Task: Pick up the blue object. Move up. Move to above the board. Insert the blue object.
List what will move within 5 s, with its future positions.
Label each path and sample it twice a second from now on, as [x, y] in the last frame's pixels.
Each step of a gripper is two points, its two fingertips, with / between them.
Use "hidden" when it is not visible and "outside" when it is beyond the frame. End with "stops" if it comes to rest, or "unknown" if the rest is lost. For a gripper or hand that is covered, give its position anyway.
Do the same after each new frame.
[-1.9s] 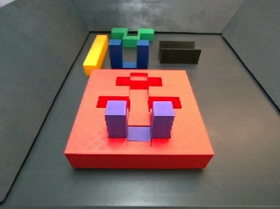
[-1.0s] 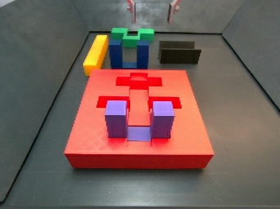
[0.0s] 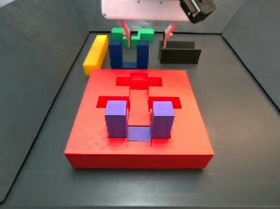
blue U-shaped block: [129, 56] [131, 56] [132, 56] [131, 56] [131, 56] [132, 51] [131, 20] hidden hidden [121, 1] [133, 8]
gripper: [163, 46]/[131, 46] [160, 56]/[130, 55] [152, 55]/[139, 55] [151, 55]/[137, 55] [152, 56]/[138, 56] [154, 51]/[140, 51] [155, 14]/[139, 14] outside outside outside outside

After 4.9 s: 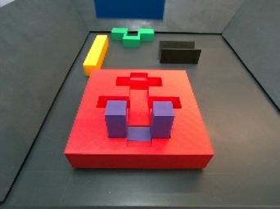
blue U-shaped block: [129, 5] [148, 21] [153, 43] [156, 56] [149, 54] [140, 53] [142, 55] [138, 60] [138, 63] [139, 64] [139, 69]
gripper: outside [180, 8]/[157, 8] [183, 44]/[164, 44] [183, 50]/[164, 50] [175, 56]/[157, 55] [165, 49]/[146, 49] [169, 48]/[151, 50] [164, 55]/[146, 56] [166, 51]/[148, 52] [164, 57]/[146, 58] [164, 64]/[147, 65]

